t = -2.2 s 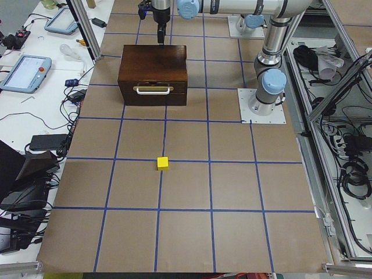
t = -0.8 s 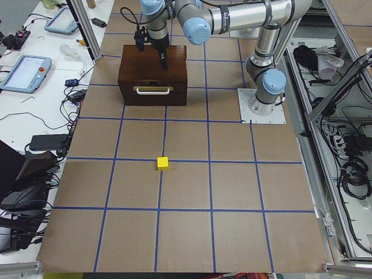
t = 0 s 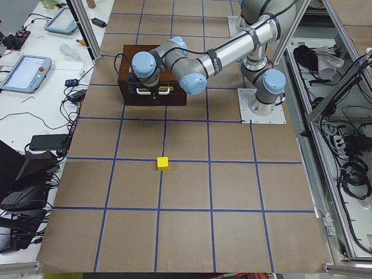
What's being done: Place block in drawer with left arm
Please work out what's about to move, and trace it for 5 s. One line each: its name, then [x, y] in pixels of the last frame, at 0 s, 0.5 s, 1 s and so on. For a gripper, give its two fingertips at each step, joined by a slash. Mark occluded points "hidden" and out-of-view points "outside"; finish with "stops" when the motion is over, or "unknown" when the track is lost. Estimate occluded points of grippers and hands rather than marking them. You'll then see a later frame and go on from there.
robot's left gripper: [157, 100]/[155, 83] [154, 107]/[152, 91] [153, 107]/[152, 90] [153, 107]/[152, 91] [153, 107]/[153, 91] [153, 108]/[153, 92] [154, 108]/[154, 92] [154, 109]/[154, 93] [154, 111]/[154, 95] [155, 114]/[156, 98] [155, 115]/[155, 100]

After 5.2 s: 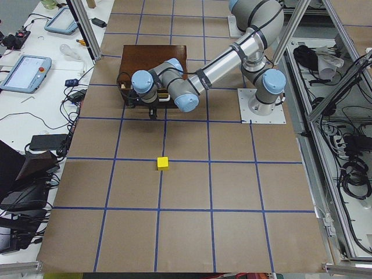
wooden drawer with white handle: [153, 85] [153, 89] [153, 93] [153, 97] stops
robot's left gripper: [156, 117]/[155, 101] [156, 121]/[156, 105] [158, 125]/[156, 109] [159, 129]/[158, 112] [160, 130]/[158, 114] [158, 130]/[157, 113] [157, 129]/[156, 112] [157, 145]/[162, 127] [155, 156]/[167, 142] [149, 161]/[167, 154] [149, 160]/[167, 158]

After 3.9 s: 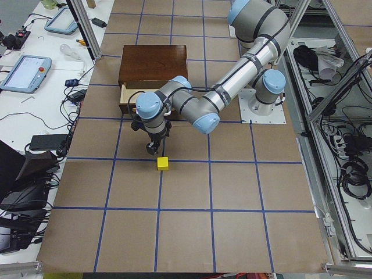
robot's left gripper: [157, 153]/[167, 137] [151, 160]/[167, 151] [148, 160]/[166, 157] [153, 163]/[171, 160] [157, 164]/[175, 161] [156, 164]/[173, 161] [157, 165]/[172, 162] [156, 166]/[172, 164] [158, 166]/[171, 164] stops

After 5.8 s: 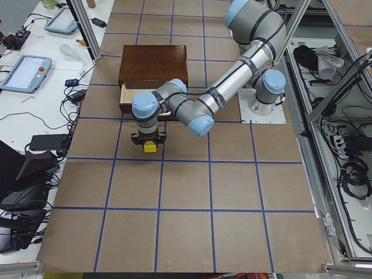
yellow block: [150, 146] [147, 114] [149, 104] [150, 95] [152, 92] [153, 94] [154, 96] stops
robot's left gripper: [145, 148]/[157, 147] [143, 117]/[154, 117] [144, 96]/[155, 96] [146, 92]/[156, 92] [148, 95]/[158, 95] [150, 98]/[160, 97] [150, 99]/[161, 98] [146, 97]/[163, 97] [141, 88]/[159, 85] [143, 67]/[159, 61] [151, 55]/[163, 45]

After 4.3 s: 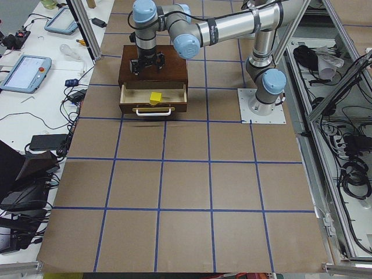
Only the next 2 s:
robot's left gripper: [140, 77]/[157, 72] [148, 59]/[162, 51] [156, 52]/[165, 41] [164, 50]/[167, 38] [164, 50]/[167, 38]

